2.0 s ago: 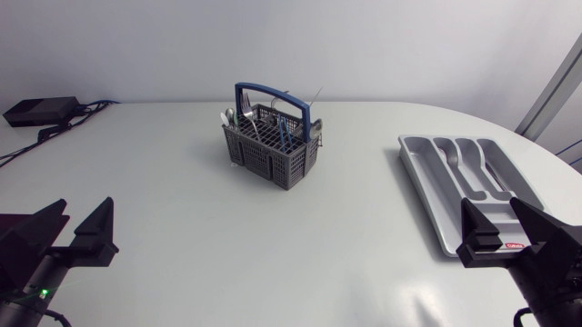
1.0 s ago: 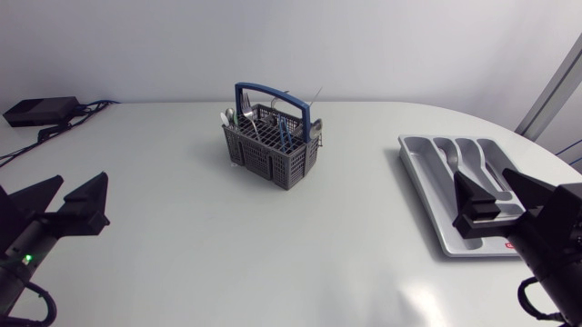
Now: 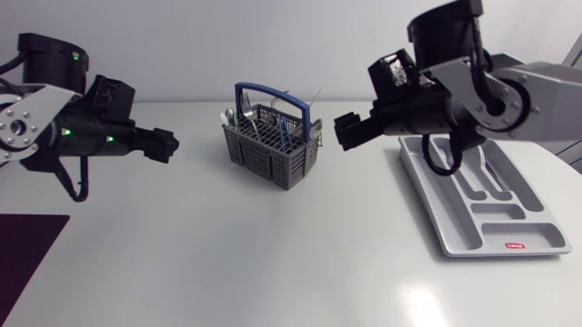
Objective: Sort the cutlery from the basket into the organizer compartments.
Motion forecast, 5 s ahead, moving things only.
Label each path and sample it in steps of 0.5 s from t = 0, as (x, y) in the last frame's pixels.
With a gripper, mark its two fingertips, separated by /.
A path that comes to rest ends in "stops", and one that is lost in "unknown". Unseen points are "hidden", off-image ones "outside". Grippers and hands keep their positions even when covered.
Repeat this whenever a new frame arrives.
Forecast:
gray cutlery basket with blue handle: (272, 142) (272, 142) (276, 146) (296, 167) (307, 184) (306, 184) (305, 184) (298, 187) (278, 195) (271, 197) (272, 193)
white plastic spoon: (231, 130) (231, 130) (234, 133) (250, 151) (258, 165) (258, 168) (258, 171) (250, 180) (230, 202) (226, 212) (226, 205)
metal fork: (254, 126) (254, 126) (258, 130) (276, 150) (285, 165) (285, 166) (284, 167) (277, 172) (259, 187) stops
robot's left gripper: (149, 143)/(182, 152) (165, 140)/(194, 150) (165, 137)/(194, 147) (169, 138)/(198, 149) (202, 159)/(227, 171) (237, 157)/(247, 162) (250, 164)/(257, 167) (244, 181)/(250, 185) (210, 200)/(216, 205) (212, 199)/(217, 205) (217, 190)/(222, 195)
robot's right gripper: (332, 131)/(370, 115) (296, 125)/(321, 110) (300, 122)/(306, 119) (334, 157)/(339, 154) (360, 145)/(385, 125) (386, 187)/(392, 183) (364, 194)/(365, 194) (353, 184)/(353, 183) (325, 183)/(325, 183) (321, 178)/(322, 178) (324, 175)/(324, 174)

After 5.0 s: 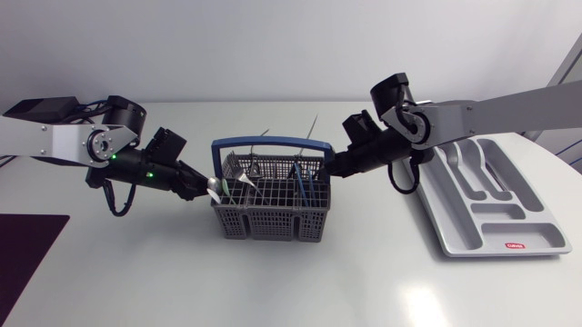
robot's left gripper: (217, 190)/(222, 195) (188, 184)/(196, 195) (177, 175)/(191, 207) (190, 162)/(197, 208) (209, 181)/(202, 221) (216, 187)/(205, 217) (219, 187)/(207, 216) (222, 183)/(210, 211) (217, 172)/(204, 202) (213, 167)/(197, 198) (221, 168)/(201, 197)
robot's right gripper: (324, 175)/(324, 174) (347, 174)/(366, 168) (365, 175)/(393, 161) (338, 202)/(365, 177) (319, 226)/(344, 194) (314, 230)/(338, 197) (315, 236)/(339, 204) (315, 235)/(339, 202) (317, 243)/(340, 210) stops

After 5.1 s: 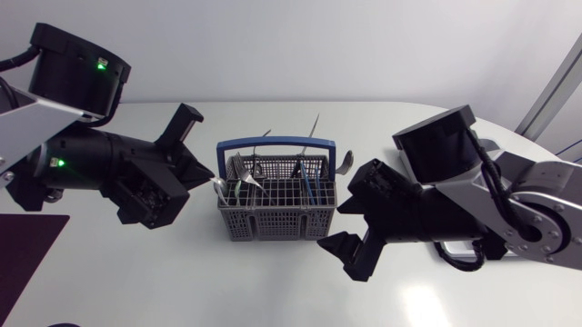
white plastic spoon: (225, 199) (226, 200) (226, 194) (223, 169) (257, 170) (300, 178) (327, 183) (328, 182) (326, 181) (354, 192) (403, 212)
robot's left gripper: (224, 169)/(203, 197) (227, 172)/(205, 198) (227, 164)/(204, 192) (220, 138)/(200, 174) (249, 147)/(257, 191) (282, 154)/(307, 181) (289, 161)/(316, 183) (302, 173)/(302, 173) (301, 167)/(305, 170) (255, 111)/(282, 126) (230, 159)/(254, 180)
robot's right gripper: (317, 247)/(339, 212) (307, 257)/(328, 218) (275, 255)/(296, 215) (269, 249)/(291, 210) (295, 220)/(323, 176) (311, 201)/(337, 164) (314, 185)/(328, 165) (317, 180)/(323, 172) (318, 180)/(320, 176) (337, 199)/(339, 196) (396, 221)/(397, 218)

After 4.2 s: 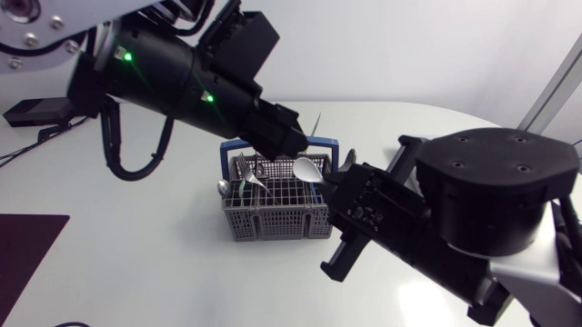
white plastic spoon: (325, 180) (374, 200) (423, 219) (472, 230) (506, 225) (517, 229) (518, 239) (517, 245) stops
robot's left gripper: (288, 145)/(306, 157) (238, 120)/(265, 139) (225, 170)/(248, 191) (220, 175)/(243, 196) (220, 176)/(243, 198) (221, 177)/(244, 199) (219, 178)/(242, 200) (211, 186)/(234, 207) (216, 174)/(240, 193) (225, 165)/(246, 179) (236, 168)/(252, 177)
robot's right gripper: (319, 183)/(321, 180) (362, 206)/(364, 202) (415, 225)/(416, 222) (458, 236)/(459, 234) (500, 230)/(500, 228) (511, 234)/(511, 230) (510, 242)/(510, 229) (487, 229)/(489, 203) (425, 218)/(434, 183) (397, 222)/(408, 184) (385, 232)/(395, 193)

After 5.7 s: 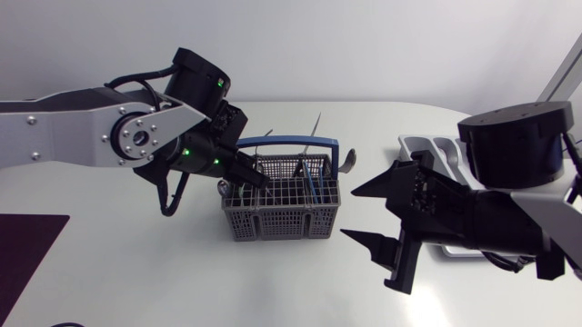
metal fork: (266, 189) (266, 191) (266, 191) (267, 191) (267, 191) (268, 190) (268, 189) (260, 186) (260, 182) (259, 176) (257, 168)
robot's left gripper: (244, 173)/(251, 177) (252, 173)/(255, 175) (246, 164)/(249, 166) (244, 172)/(250, 177) (244, 168)/(253, 176) (247, 168)/(250, 171) (249, 172)/(249, 172) (240, 168)/(240, 168) (242, 162)/(242, 162) (239, 149)/(239, 149) (241, 144)/(241, 144)
robot's right gripper: (340, 235)/(352, 195) (337, 238)/(349, 199) (336, 241)/(348, 202) (336, 242)/(348, 204) (337, 244)/(349, 206) (336, 247)/(347, 209) (335, 249)/(346, 212) (333, 250)/(343, 213) (332, 250)/(343, 212) (327, 252)/(338, 215) (314, 243)/(326, 207)

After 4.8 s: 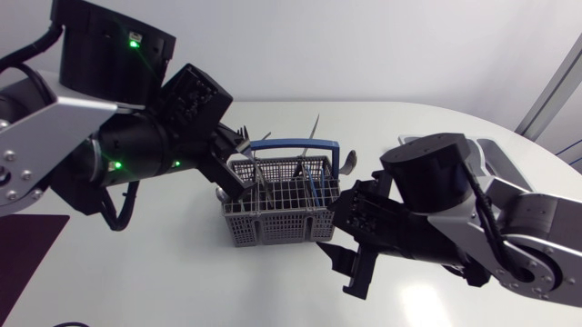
metal fork: (257, 170) (257, 163) (255, 158) (254, 151) (254, 146) (253, 143) (252, 139) (254, 139) (256, 141) stops
robot's left gripper: (240, 146)/(240, 146) (246, 145)/(246, 145) (239, 132)/(239, 132) (239, 127)/(239, 127) (239, 121)/(239, 121) (243, 112)/(243, 112) (221, 109)/(221, 109) (225, 119)/(225, 119) (228, 121)/(228, 121) (228, 123)/(228, 123) (227, 117)/(232, 118)
robot's right gripper: (317, 246)/(329, 210) (312, 240)/(325, 205) (311, 238)/(325, 204) (312, 237)/(325, 202) (311, 236)/(325, 202) (309, 233)/(323, 199) (289, 196)/(309, 162) (257, 170)/(277, 140) (250, 150)/(260, 135) (252, 146)/(253, 144) (251, 151)/(252, 150)

